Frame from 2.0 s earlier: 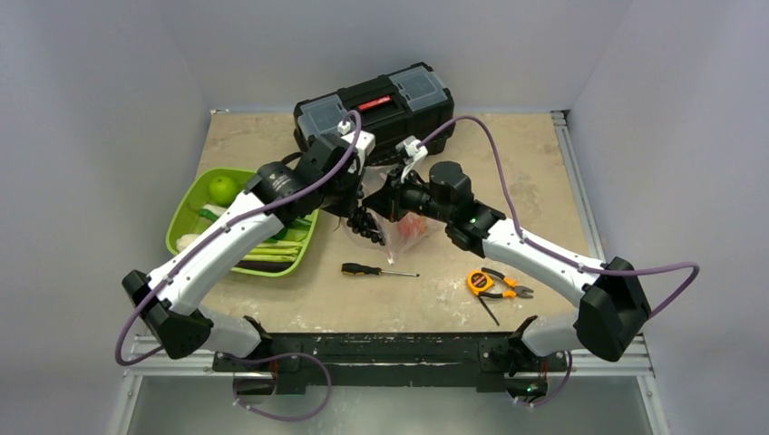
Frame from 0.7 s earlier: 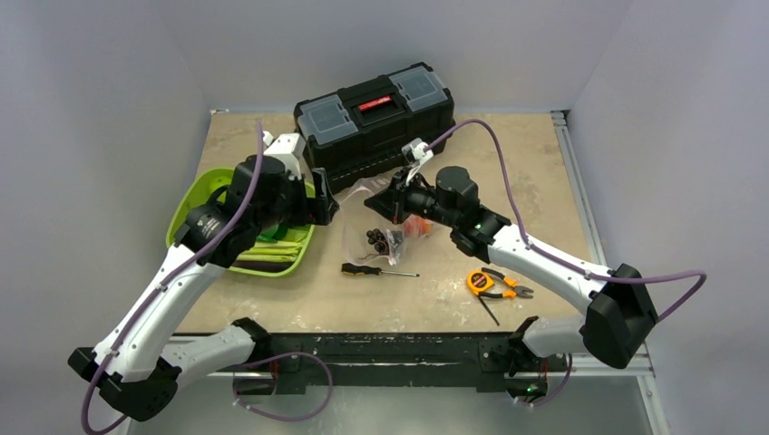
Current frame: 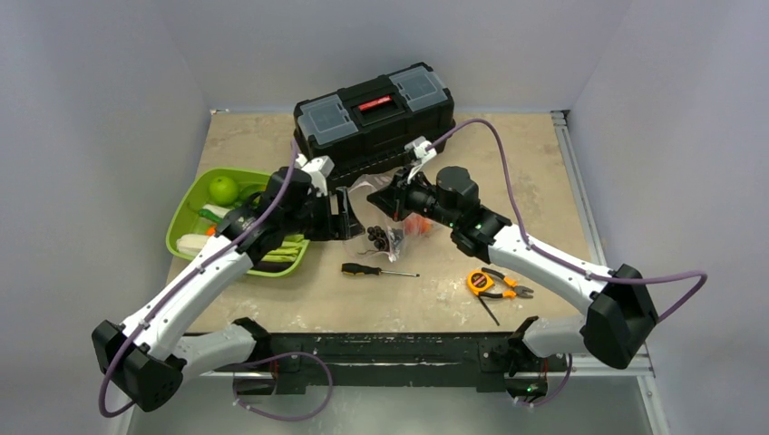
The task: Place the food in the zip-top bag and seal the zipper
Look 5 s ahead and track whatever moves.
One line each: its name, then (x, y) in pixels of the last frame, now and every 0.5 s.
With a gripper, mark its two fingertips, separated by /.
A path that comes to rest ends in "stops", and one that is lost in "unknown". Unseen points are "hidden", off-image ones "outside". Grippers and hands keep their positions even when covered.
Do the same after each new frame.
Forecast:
dark grape bunch: (381, 238) (381, 238) (381, 238) (384, 240) (384, 242) (384, 242) (382, 241) (386, 231) (389, 229) (392, 228) (395, 226)
bok choy: (249, 221) (249, 221) (249, 221) (250, 221) (253, 219) (257, 203) (270, 191) (338, 209) (345, 224) (353, 239) (360, 254)
robot's left gripper: (337, 229)/(362, 230) (255, 222)/(295, 210) (233, 217)/(257, 190) (249, 231)/(265, 204) (260, 240)/(270, 219) (259, 214)/(260, 211) (280, 203)/(282, 200) (330, 235)/(332, 235) (346, 262)/(347, 263) (355, 279)/(357, 279) (354, 273)/(356, 272)
robot's right gripper: (368, 196)/(369, 196) (370, 196)/(371, 195) (373, 196)/(374, 195) (375, 197)/(376, 196) (377, 197)/(378, 197) (376, 198)/(377, 198) (374, 199)/(375, 198) (388, 186)/(389, 185) (397, 172)/(398, 172) (394, 178)/(395, 178) (388, 182)/(389, 181)

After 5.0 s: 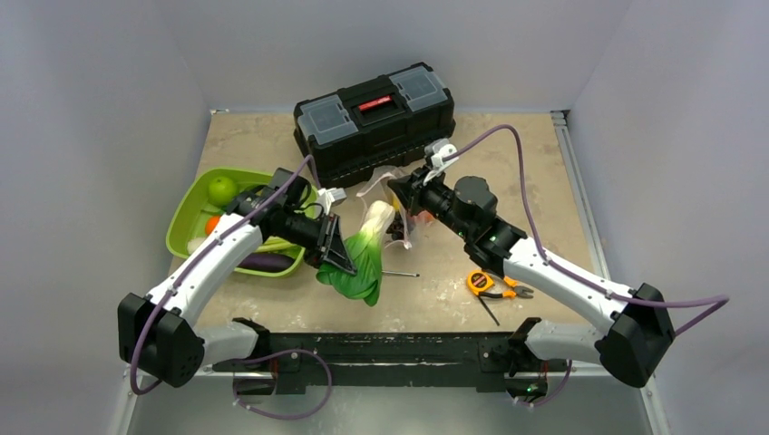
clear zip-top bag: (393, 209) (381, 220) (374, 218) stops
bok choy: (361, 255) (365, 230) (362, 227) (362, 224) (360, 221) (359, 219) (365, 222) (371, 224) stops
red-orange fruit: (423, 214) hidden hidden hidden hidden hidden hidden (405, 224) stops
robot's left gripper: (354, 272)/(356, 271) (361, 241)/(363, 239) (355, 242)/(358, 241) (346, 229)/(366, 226) (351, 238)/(352, 238) (343, 217)/(345, 217) (343, 210)/(362, 211) (321, 210)/(357, 216) (275, 213)/(314, 214) (211, 228)/(244, 203) (218, 247)/(227, 215)
robot's right gripper: (388, 182)/(389, 181) (370, 199)/(371, 198) (365, 203)/(366, 202) (364, 203)/(365, 203) (365, 203)/(365, 202) (363, 201)/(363, 201) (364, 201)/(365, 201) (366, 199)/(367, 198) (372, 193)/(374, 193) stops

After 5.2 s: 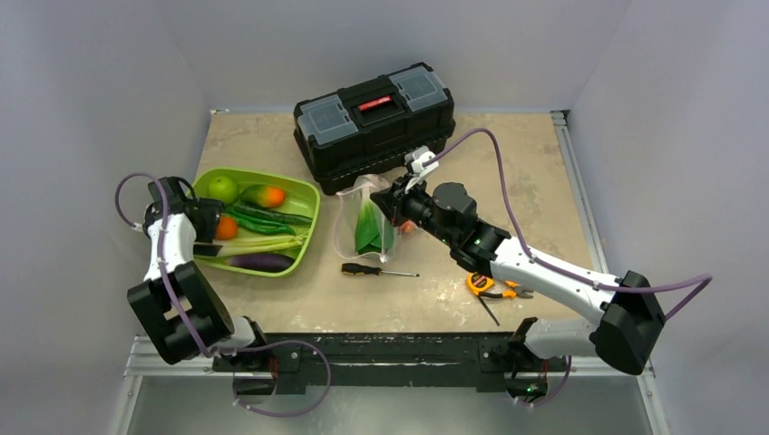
round orange: (223, 227) (225, 224) (265, 214) (306, 205) (344, 221) (354, 228) (362, 221) (371, 222) (372, 228) (377, 225) (381, 224)
robot's left gripper: (219, 246)/(223, 215) (223, 234)/(223, 217) (245, 215)/(250, 198) (267, 194)/(277, 184) (340, 229)/(348, 237) (338, 237)/(352, 243) (350, 225)/(365, 227) (354, 224)/(378, 226) (354, 221)/(370, 223) (368, 223)/(380, 224) (372, 229)/(384, 229)

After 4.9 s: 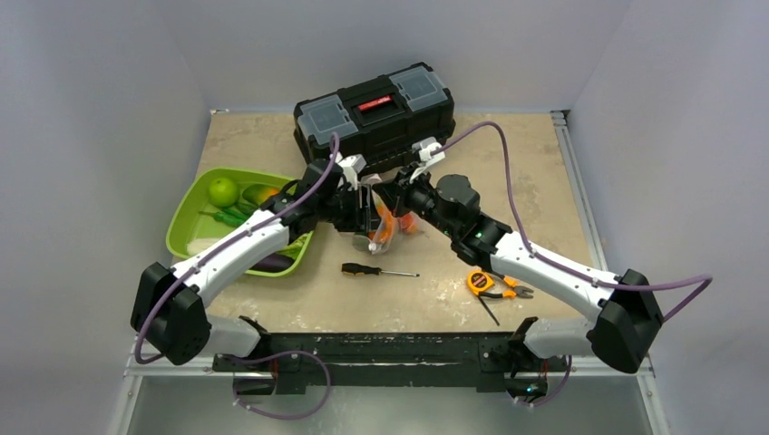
clear zip-top bag: (382, 216) (375, 219) (360, 225) (354, 229) (357, 227) (368, 228) (373, 230) stops
bok choy: (374, 219) (364, 223) (349, 230) (343, 235) (350, 233) (364, 237) (369, 240) (375, 243) stops
round orange: (381, 222) (377, 224) (365, 222) (360, 217) (365, 209) (373, 209) (378, 214) (382, 220) stops
red-orange fruit: (407, 221) (399, 226) (384, 238) (379, 246) (384, 242) (397, 239) (403, 239) stops
robot's left gripper: (370, 227)/(384, 227) (350, 230)/(375, 232) (329, 228)/(359, 232) (352, 210)/(357, 211) (282, 198)/(312, 204) (250, 206)/(289, 202) (247, 207)/(277, 189) (254, 213)/(271, 186) (257, 206)/(267, 178) (260, 212)/(268, 188) (262, 208)/(266, 196)
robot's right gripper: (371, 186)/(372, 186) (361, 189)/(362, 188) (352, 193)/(353, 192) (355, 198)/(356, 197) (362, 190)/(363, 189) stops

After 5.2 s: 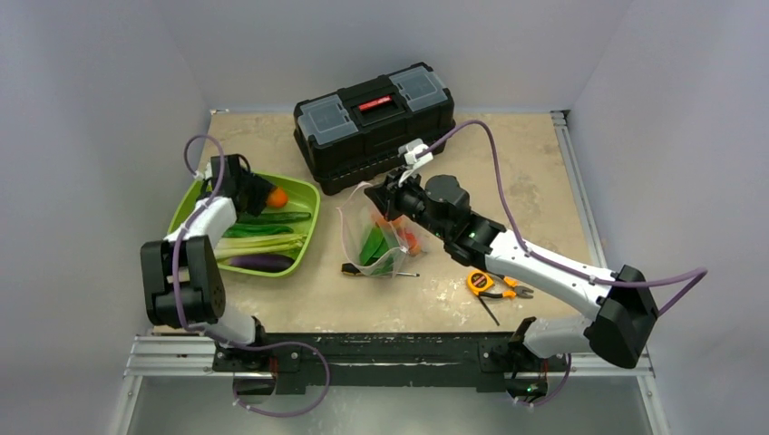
bok choy: (375, 244) (374, 243) (374, 242) (371, 241) (362, 236) (359, 236) (358, 238) (359, 239) (359, 239) (362, 241) (365, 242)
round orange: (382, 221) (382, 218) (381, 215) (378, 210) hidden hidden hidden (367, 210) stops
green-orange mango: (267, 192) (313, 203) (356, 223) (363, 238) (360, 229) (360, 228) (364, 230) (366, 232) stops
robot's left gripper: (267, 201)/(274, 188) (291, 183)/(302, 176) (349, 224)/(355, 230) (351, 246)/(362, 244) (352, 230)/(365, 225) (351, 225)/(366, 222) (351, 222)/(372, 218) (311, 203)/(337, 205) (234, 206)/(277, 197) (216, 221)/(241, 193) (214, 226)/(223, 193)

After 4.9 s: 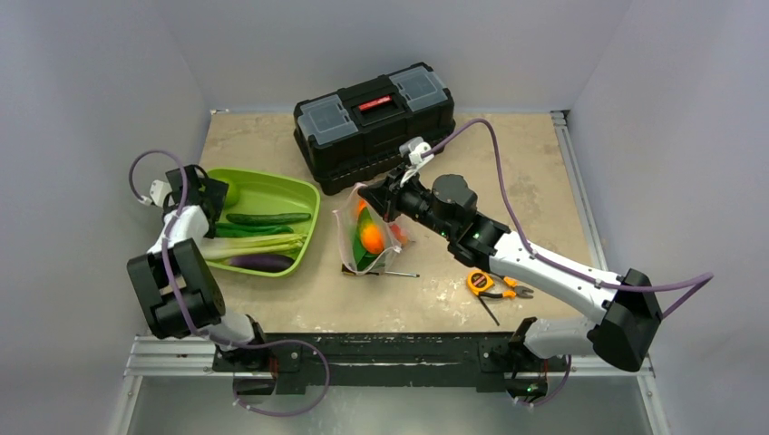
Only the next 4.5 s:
bok choy: (365, 242) (365, 242) (365, 242) (365, 242) (365, 242) (364, 240) (363, 238) (362, 237) (348, 238) (335, 239)
green apple: (222, 190) (220, 191) (220, 192) (219, 192) hidden (278, 161) (316, 192) (352, 220) hidden hidden
red-orange fruit: (398, 234) (398, 234) (398, 234) (398, 234) (398, 234) (398, 233) (396, 231) (394, 230) (388, 236) (382, 243)
robot's left gripper: (213, 225)/(223, 192) (218, 218)/(224, 186) (222, 212)/(226, 186) (219, 212)/(224, 187) (213, 200)/(220, 175) (273, 177)/(291, 164) (333, 219)/(344, 230) (342, 229)/(359, 233) (334, 216)/(361, 217) (325, 217)/(353, 216)
robot's right gripper: (359, 190)/(360, 189) (359, 190)/(360, 189) (359, 190)/(360, 189) (360, 189)/(361, 188) (360, 189)/(361, 188) (357, 187)/(358, 186) (353, 181)/(354, 181) (351, 180)/(352, 180) (344, 187)/(344, 187) (346, 188)/(347, 187)

